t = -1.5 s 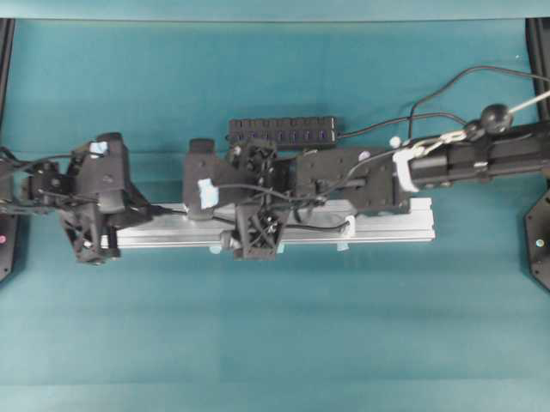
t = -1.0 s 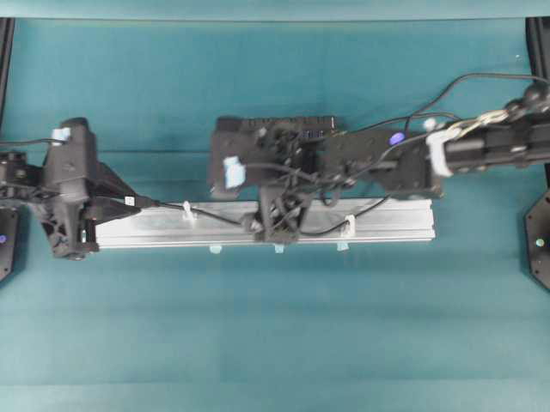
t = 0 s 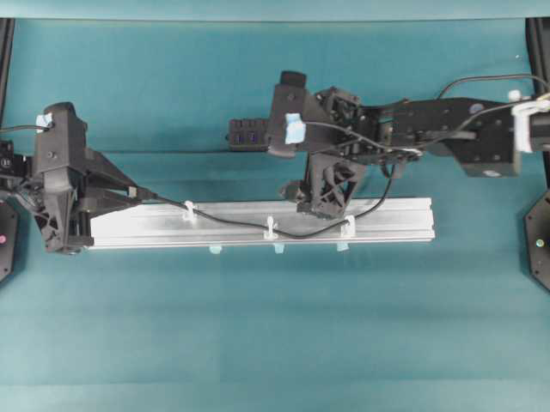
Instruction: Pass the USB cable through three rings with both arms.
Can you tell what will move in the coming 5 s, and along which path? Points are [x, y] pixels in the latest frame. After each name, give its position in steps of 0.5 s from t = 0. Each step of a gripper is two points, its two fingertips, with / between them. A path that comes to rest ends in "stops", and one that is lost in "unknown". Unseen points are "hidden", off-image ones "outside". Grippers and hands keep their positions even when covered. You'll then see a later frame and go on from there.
robot's left gripper: [137, 187]/[138, 201] [145, 190]/[145, 191] [145, 191]/[145, 191] [144, 191]/[144, 191] [144, 191]/[144, 191] [144, 191]/[144, 191] [144, 191]/[144, 191] [144, 191]/[144, 192] [143, 192]/[143, 193] [139, 194]/[139, 194] [136, 194]/[136, 195]
robot's right gripper: [280, 188]/[288, 144] [282, 182]/[290, 136] [284, 183]/[292, 137] [285, 185]/[294, 140] [282, 188]/[291, 143] [275, 194]/[284, 149] [284, 198]/[291, 153] [284, 198]/[292, 153] [286, 201]/[294, 157] stops

